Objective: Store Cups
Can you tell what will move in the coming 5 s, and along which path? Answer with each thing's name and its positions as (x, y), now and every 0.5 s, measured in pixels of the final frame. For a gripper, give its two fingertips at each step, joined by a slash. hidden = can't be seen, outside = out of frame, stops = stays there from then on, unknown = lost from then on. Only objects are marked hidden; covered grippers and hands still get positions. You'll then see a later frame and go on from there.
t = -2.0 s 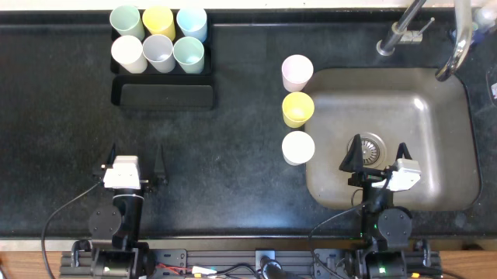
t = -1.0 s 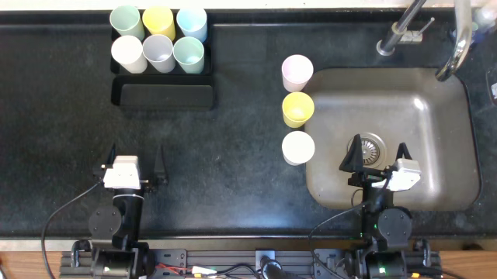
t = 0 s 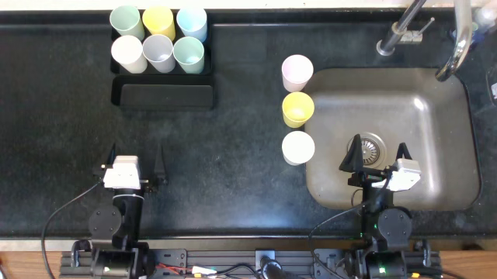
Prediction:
pink cup: (297, 73) (297, 73) (297, 73) (297, 73) (297, 73) (297, 73) (297, 73) (297, 73) (295, 71) (269, 57) (183, 26)
left gripper: (114, 143)/(160, 143) (130, 87)/(161, 121) (220, 28)/(255, 37) (268, 59)/(300, 64) (268, 64)/(296, 66) (269, 68)/(293, 67) (269, 69)/(292, 67) (271, 69)/(292, 68) (274, 69)/(290, 69) (258, 56)/(263, 55) (168, 27)/(173, 24)

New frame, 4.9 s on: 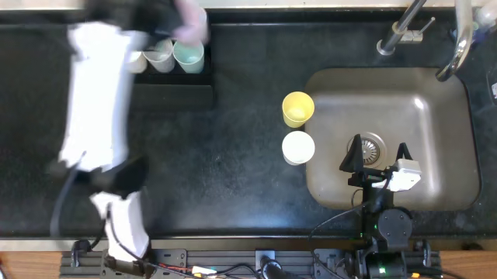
pink cup: (187, 22) (167, 41) (146, 60) (126, 79) (127, 83) stops
left gripper: (172, 23)/(176, 20) (153, 43)/(157, 40) (134, 63)/(138, 59) (116, 82)/(120, 78) (117, 86)/(121, 82) (115, 92)/(124, 81) (112, 96)/(135, 73) (156, 85)/(186, 68) (273, 98)/(302, 100) (277, 101)/(295, 102) (280, 104)/(287, 104)

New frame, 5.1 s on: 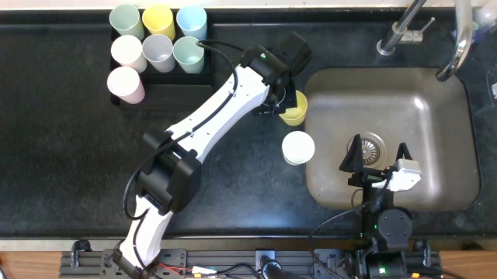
yellow cup: (292, 108) (280, 95) (148, 53) (151, 64) (154, 73) (155, 77) (156, 83) (157, 85) stops
left gripper: (281, 105)/(286, 105) (268, 91)/(273, 91) (134, 56)/(137, 53) (139, 67)/(143, 64) (143, 76)/(147, 73) (144, 79)/(147, 75) (145, 84)/(149, 81) (146, 86)/(150, 83) (147, 88)/(151, 85) (138, 97)/(158, 80) (138, 101)/(172, 87)

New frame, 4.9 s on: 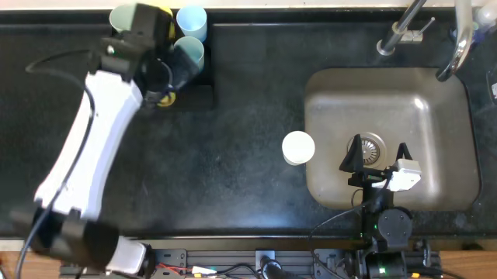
left gripper: (148, 94)/(180, 73) (101, 128)/(138, 144) (96, 115)/(151, 120) (126, 140)/(171, 148) stops
right gripper: (358, 134)/(403, 143) (358, 134)/(403, 143) (358, 134)/(403, 143) (358, 134)/(403, 143) (358, 134)/(403, 143) (358, 134)/(403, 143) (358, 134)/(403, 143) (357, 150)/(407, 155) (322, 157)/(346, 127) (314, 152)/(331, 129) (305, 147)/(317, 131)

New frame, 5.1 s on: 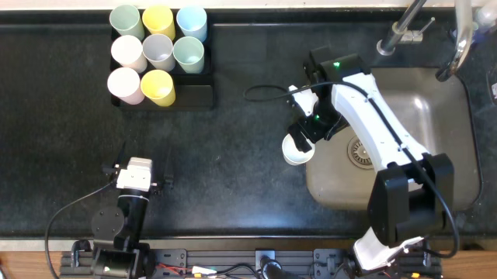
white cup: (298, 148) (296, 119) (287, 95) (250, 90) (212, 86) (198, 86) stops
right gripper: (304, 146)/(315, 132) (305, 114)/(312, 106) (298, 88)/(302, 85) (259, 84)/(263, 81) (221, 81)/(224, 77) (206, 81)/(210, 78) (207, 86)/(212, 82) (205, 87)/(215, 78) (200, 82)/(218, 66) (239, 53)/(263, 30) (314, 66)/(344, 37)

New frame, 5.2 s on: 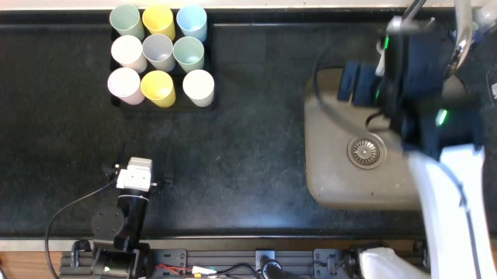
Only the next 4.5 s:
left gripper: (125, 141)/(171, 148) (125, 141)/(171, 148) (125, 141)/(171, 148) (125, 141)/(171, 148) (125, 141)/(171, 148) (125, 141)/(171, 148) (125, 141)/(171, 148) (123, 141)/(169, 147) (120, 142)/(166, 146) (108, 143)/(155, 140)
right gripper: (346, 87)/(378, 56) (342, 98)/(393, 102) (353, 116)/(402, 122) (360, 128)/(409, 137) (357, 135)/(405, 142) (353, 135)/(401, 141) (349, 136)/(397, 140) (346, 137)/(393, 139) stops

